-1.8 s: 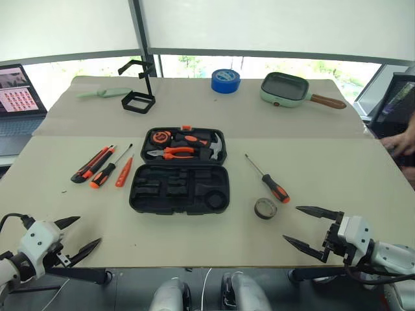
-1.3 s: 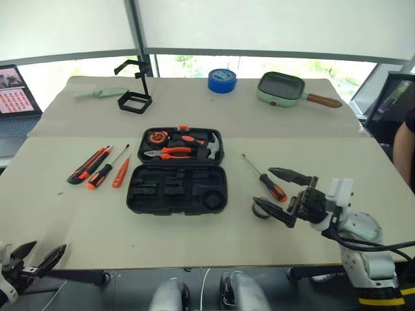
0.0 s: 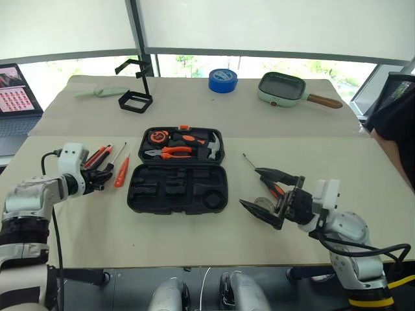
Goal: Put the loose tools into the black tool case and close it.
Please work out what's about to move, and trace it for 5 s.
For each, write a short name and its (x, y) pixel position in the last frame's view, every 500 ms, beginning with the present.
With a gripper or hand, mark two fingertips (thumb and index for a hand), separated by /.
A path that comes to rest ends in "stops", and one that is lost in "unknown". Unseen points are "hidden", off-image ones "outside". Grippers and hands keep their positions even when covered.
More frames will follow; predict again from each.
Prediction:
black and orange screwdriver: (108, 167) (136, 150) (173, 168) (175, 172) (174, 171) (175, 171) (181, 172) stops
black and orange screwdriver: (268, 180) (268, 180) (268, 180) (268, 180) (268, 180) (268, 180) (268, 180) (268, 180) (268, 180) (272, 177) (276, 172)
left gripper: (101, 171)/(113, 174) (132, 151)/(136, 157) (164, 166)/(164, 172) (166, 169)/(166, 175) (168, 168)/(168, 173) (172, 167)/(173, 171) (179, 167)/(179, 171) (167, 158)/(174, 176) (160, 178)/(168, 206) (160, 184)/(167, 213) (161, 184)/(168, 213)
right gripper: (254, 169)/(239, 200) (269, 166)/(253, 196) (273, 166)/(256, 197) (272, 168)/(255, 199) (269, 173)/(253, 204) (266, 179)/(251, 209) (266, 181)/(251, 211) (318, 200)/(295, 217) (320, 181)/(296, 193) (304, 177)/(287, 186) (287, 179)/(279, 185)
human hand: outside outside outside (375, 138)/(379, 146) (377, 140)/(382, 150) (379, 143)/(386, 155) outside outside outside outside outside

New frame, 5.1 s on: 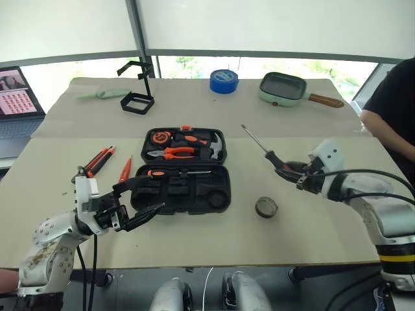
black and orange screwdriver: (271, 155) (231, 167) (191, 179) (189, 180) (185, 180) (182, 181) (184, 182) (190, 180) stops
left gripper: (153, 177)/(165, 203) (134, 180)/(149, 204) (114, 184)/(134, 205) (114, 186)/(134, 206) (114, 186)/(134, 207) (113, 186)/(134, 206) (65, 199)/(91, 211) (45, 204)/(73, 207) (87, 179)/(112, 180) (114, 169)/(126, 170) (118, 163)/(124, 165)
right gripper: (284, 163)/(275, 170) (244, 169)/(239, 176) (204, 175)/(204, 182) (205, 158)/(204, 179) (194, 161)/(192, 174) (182, 174)/(181, 180) (204, 171)/(201, 185) (245, 168)/(236, 194) (247, 143)/(234, 178) (244, 136)/(231, 174) (244, 141)/(232, 178)

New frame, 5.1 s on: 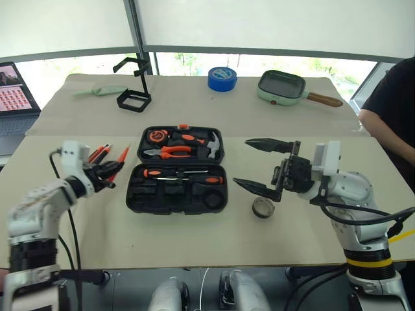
orange voltage tester pen: (119, 164) (154, 183) (163, 186) stops
left gripper: (117, 162)/(124, 164) (149, 180)/(149, 188) (158, 182)/(158, 189) (161, 181)/(161, 187) (162, 177)/(162, 184) (165, 167)/(165, 177) (165, 182)/(165, 185) (166, 181)/(166, 184) (65, 189)/(92, 200) (27, 202)/(60, 202) (84, 156)/(106, 160)
right gripper: (244, 142)/(233, 179) (239, 156)/(231, 191) (242, 162)/(233, 194) (242, 164)/(233, 194) (241, 167)/(232, 197) (237, 173)/(230, 203) (238, 178)/(231, 207) (238, 178)/(231, 207) (246, 159)/(236, 189) (247, 156)/(234, 184) (247, 155)/(233, 184)

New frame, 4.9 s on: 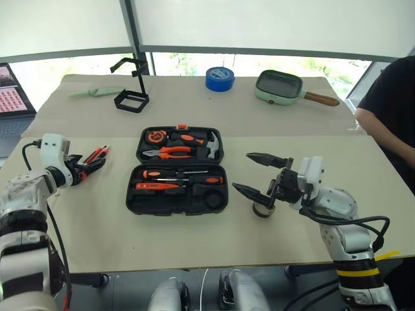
black tool case: (180, 172) (180, 172) (180, 172) (184, 171) (186, 170) (186, 172) (188, 172) stops
black and orange screwdriver: (191, 179) (191, 179) (191, 179) (195, 178) (197, 178) (197, 180) stops
orange voltage tester pen: (162, 185) (162, 185) (162, 185) (166, 184) (167, 183) (167, 187) (169, 186) (169, 187) stops
orange and black utility knife: (88, 165) (95, 164) (148, 183) (170, 195) (175, 197) (176, 201) (178, 201) stops
left gripper: (82, 155)/(106, 159) (92, 159)/(107, 162) (145, 177)/(150, 191) (166, 191)/(169, 204) (170, 193)/(172, 205) (182, 162)/(181, 191) (182, 192)/(182, 196) (178, 198)/(178, 201) (185, 198)/(185, 201) (166, 194)/(169, 220) (166, 193)/(172, 227)
right gripper: (246, 154)/(232, 183) (250, 159)/(235, 188) (259, 176)/(250, 209) (258, 183)/(251, 219) (257, 183)/(250, 218) (257, 181)/(248, 216) (258, 179)/(249, 213) (261, 182)/(252, 215) (278, 187)/(265, 218) (319, 216)/(304, 246) (287, 212)/(282, 242)

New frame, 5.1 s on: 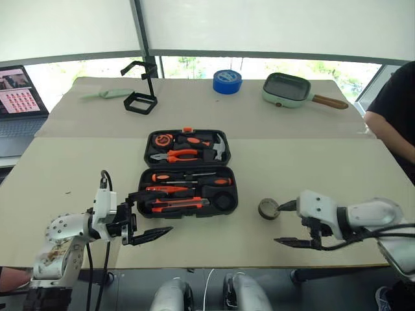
black tool case: (187, 175) (186, 175) (185, 175) (185, 175) (185, 176) (184, 177) (186, 179) (194, 185) (198, 188) stops
black and orange screwdriver: (183, 176) (181, 176) (181, 176) (181, 176) (181, 177) (180, 178) (181, 180) (189, 187) stops
black and orange screwdriver: (198, 182) (197, 181) (197, 181) (196, 182) (196, 183) (196, 183) (198, 187) (206, 194) (210, 195) stops
orange voltage tester pen: (169, 189) (167, 189) (166, 190) (166, 190) (166, 192) (165, 192) (166, 195) (174, 201) (179, 205) stops
orange and black utility knife: (178, 205) (176, 205) (175, 205) (175, 206) (175, 207) (174, 207) (175, 210) (182, 218) (190, 221) stops
black electrical tape roll: (265, 208) (251, 203) (234, 197) (222, 196) (222, 202) (221, 202) (223, 206) (231, 216) (239, 214) (241, 208) (240, 209)
left gripper: (167, 194)/(173, 227) (166, 195)/(174, 229) (165, 197)/(173, 230) (162, 196)/(172, 229) (154, 191)/(167, 221) (108, 172)/(114, 180) (136, 169)/(139, 172) (154, 177)/(155, 180) (157, 182)/(158, 186) (157, 185)/(158, 189) (156, 187)/(156, 190)
right gripper: (277, 209)/(274, 239) (256, 201)/(253, 224) (235, 197)/(231, 212) (220, 196)/(217, 205) (217, 189)/(217, 205) (234, 167)/(234, 173) (234, 170)/(234, 173) (243, 185)/(243, 189) (244, 183)/(244, 187) (239, 176)/(240, 180) (233, 172)/(234, 176)

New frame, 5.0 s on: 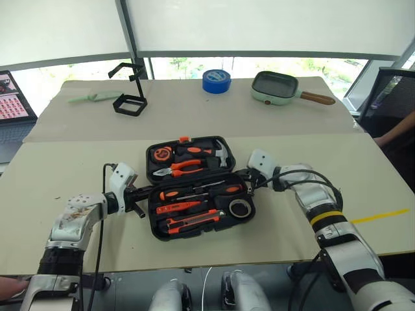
black tool case: (196, 189) (193, 200) (198, 202) (200, 203) (200, 200) (201, 188) (206, 204) (206, 218) (206, 220) (202, 214) (186, 194)
black and orange screwdriver: (191, 189) (189, 200) (193, 203) (195, 204) (196, 202) (196, 194) (199, 199) hidden hidden hidden hidden
black and orange screwdriver: (209, 193) (205, 208) (211, 211) (212, 212) (213, 210) (213, 201) (216, 206) hidden hidden hidden hidden
orange voltage tester pen: (180, 207) (172, 216) (176, 219) (178, 220) (179, 218) (180, 209) (183, 215) hidden hidden hidden hidden
orange and black utility knife: (193, 221) (181, 235) (185, 238) (187, 240) (188, 238) (189, 227) (194, 233) hidden hidden hidden hidden
black electrical tape roll: (240, 209) (233, 232) (238, 236) (240, 238) (241, 235) (241, 223) (246, 227) hidden hidden hidden hidden
left gripper: (156, 187)/(156, 190) (152, 189)/(152, 193) (121, 192)/(137, 201) (149, 180)/(155, 186) (166, 172)/(166, 176) (158, 166)/(158, 170) (149, 183)/(154, 186) (124, 200)/(134, 218) (142, 193)/(147, 202) (155, 188)/(156, 192) (136, 186)/(137, 188)
right gripper: (233, 172)/(234, 176) (234, 189)/(235, 192) (268, 184)/(258, 202) (251, 180)/(247, 189) (240, 175)/(240, 179) (241, 165)/(241, 168) (260, 178)/(254, 182) (285, 190)/(275, 210) (269, 231)/(265, 242) (243, 236)/(243, 239) (227, 192)/(227, 194)
human hand: (373, 139)/(377, 148) (369, 135)/(374, 144) (370, 133)/(376, 143) (376, 115)/(378, 125) (378, 103)/(378, 114) (379, 102)/(379, 112) (380, 105)/(381, 115) (380, 107)/(381, 116) (381, 109)/(382, 119) (380, 110)/(381, 119) (375, 107)/(375, 117)

